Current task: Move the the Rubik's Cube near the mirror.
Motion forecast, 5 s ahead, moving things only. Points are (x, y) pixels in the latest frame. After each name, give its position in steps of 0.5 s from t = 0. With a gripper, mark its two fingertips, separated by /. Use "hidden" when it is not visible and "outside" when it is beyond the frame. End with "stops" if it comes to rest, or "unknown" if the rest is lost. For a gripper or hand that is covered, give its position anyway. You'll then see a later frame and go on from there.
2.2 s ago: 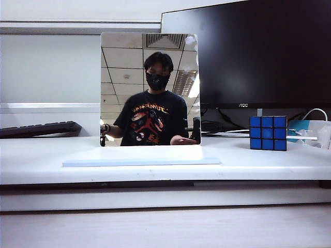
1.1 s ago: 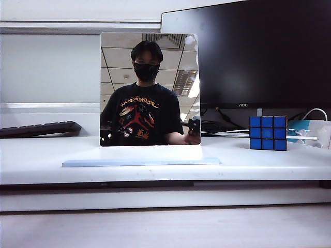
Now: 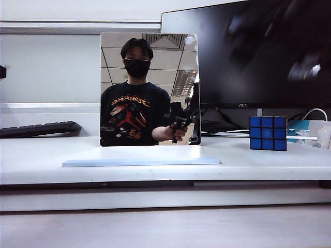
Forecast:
Rubik's Cube: (268, 133) (268, 133) (233, 129) (178, 122) (142, 120) (145, 118) (146, 121) (148, 132) (145, 136) stops
robot's left gripper: (9, 74)/(9, 74) (9, 74)/(9, 74) (9, 74)/(9, 74) (9, 74)/(9, 74) (9, 74)/(9, 74) (9, 74)/(9, 74) (9, 74)/(9, 74) (9, 74)/(9, 74) (9, 74)/(9, 74) outside outside
robot's right gripper: (242, 64)/(291, 75) (236, 113)/(285, 119) (242, 122)/(272, 129) (164, 106)/(194, 118) (121, 102)/(155, 112) (121, 118)/(160, 126) (120, 82)/(161, 92) (118, 122)/(158, 129) (111, 107)/(163, 119) outside/(195, 15) outside

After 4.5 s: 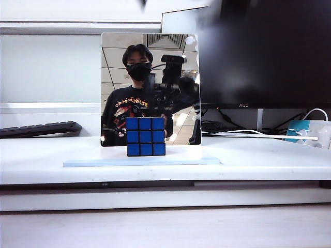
robot's right gripper: outside/(195, 13) outside outside outside outside outside outside outside stops

